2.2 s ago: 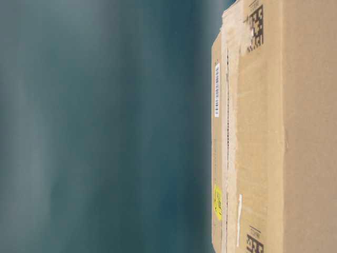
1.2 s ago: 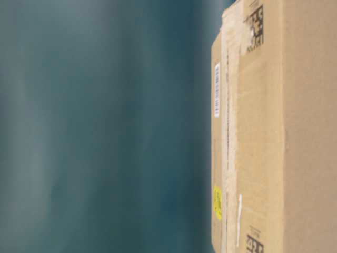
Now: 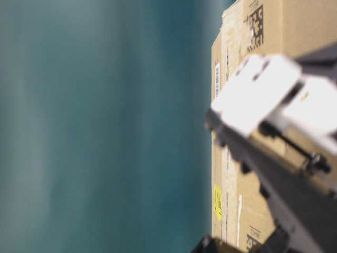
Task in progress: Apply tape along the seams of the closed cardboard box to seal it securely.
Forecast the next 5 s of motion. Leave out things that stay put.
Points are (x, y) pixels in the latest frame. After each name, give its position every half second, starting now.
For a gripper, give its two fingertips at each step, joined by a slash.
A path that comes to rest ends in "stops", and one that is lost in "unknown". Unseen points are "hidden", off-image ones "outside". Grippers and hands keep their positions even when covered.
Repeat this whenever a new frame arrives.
brown tape strip: hidden hidden hidden (221, 11) (216, 57) (211, 105) (217, 126) (227, 138) stops
left gripper: outside outside outside (191, 37)/(203, 42) (185, 81)/(194, 85) (179, 126)/(185, 129) (194, 149)/(199, 153) (217, 164)/(220, 170) stops
right gripper: outside outside outside outside outside outside outside outside (105, 39)/(113, 38) (151, 94)/(162, 95) (194, 142)/(207, 144)

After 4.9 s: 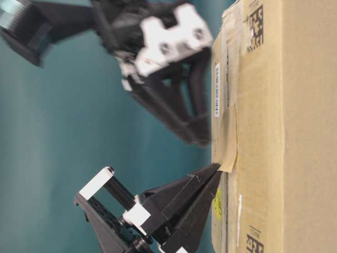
brown tape strip: (227, 139) (227, 140) (228, 141) (232, 142) (234, 142) stops
left gripper: (218, 164)/(221, 170) (220, 166)/(223, 172) (222, 167)/(224, 173) (221, 164)/(226, 173) (216, 151)/(233, 175) (207, 138)/(235, 177) (206, 141)/(236, 181) (194, 149)/(226, 184) (155, 152)/(190, 172) (192, 160)/(201, 165) (206, 157)/(213, 162)
right gripper: (192, 142)/(205, 144) (206, 143)/(216, 144) (219, 145)/(227, 145) (225, 151)/(233, 151) stops

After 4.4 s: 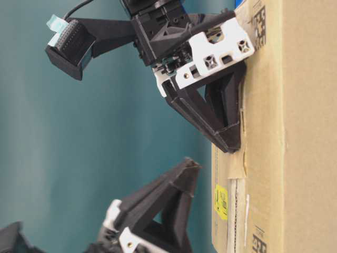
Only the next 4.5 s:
left gripper: (189, 160)/(198, 166) (203, 158)/(211, 163) (217, 155)/(223, 159) (228, 153)/(233, 157) (225, 178)/(231, 181) (210, 155)/(220, 161) (235, 144)/(242, 150) (237, 157)/(245, 161) (230, 206)/(237, 211) outside
right gripper: (227, 152)/(235, 151) (227, 151)/(234, 151) (227, 150)/(233, 150) (226, 146)/(232, 146) (221, 110)/(227, 109) (206, 137)/(211, 136) (231, 145)/(239, 145) (236, 141)/(242, 140) (232, 90)/(239, 88) outside

